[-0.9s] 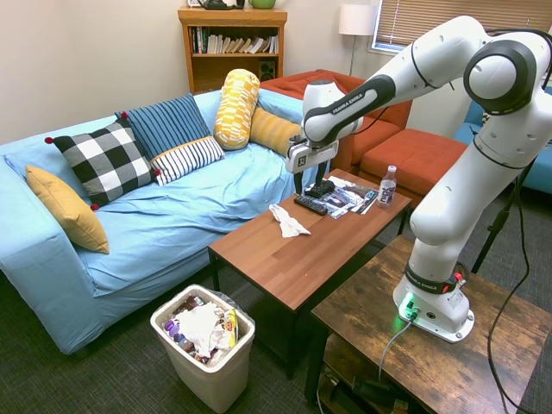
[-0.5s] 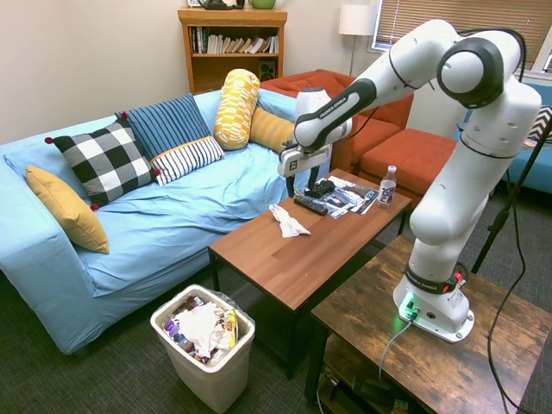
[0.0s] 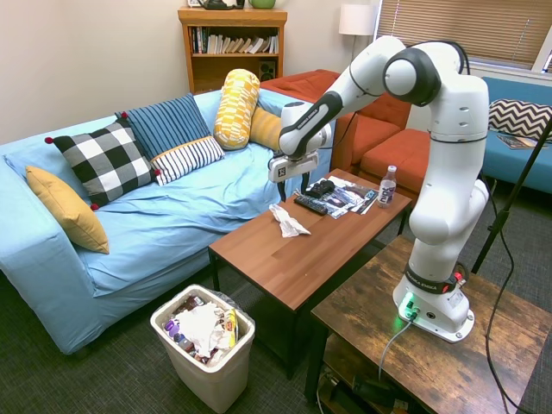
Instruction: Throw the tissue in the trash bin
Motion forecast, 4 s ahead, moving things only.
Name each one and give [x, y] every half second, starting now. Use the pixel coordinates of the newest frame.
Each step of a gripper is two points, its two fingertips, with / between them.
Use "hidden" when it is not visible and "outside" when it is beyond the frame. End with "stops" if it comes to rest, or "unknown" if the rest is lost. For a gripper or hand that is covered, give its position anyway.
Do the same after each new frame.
crumpled white tissue: [289, 223] [289, 223] [289, 223] [289, 224] [291, 225] [276, 215] [241, 226] [216, 281] [213, 307]
white robot gripper with black fingers: [284, 202]/[303, 195] [278, 215]/[295, 208] [275, 221]/[292, 214] [276, 225]/[290, 219] [282, 226]/[289, 221] [267, 216]/[271, 212] [231, 227]/[234, 224] [204, 282]/[207, 277] [200, 309]/[203, 304]

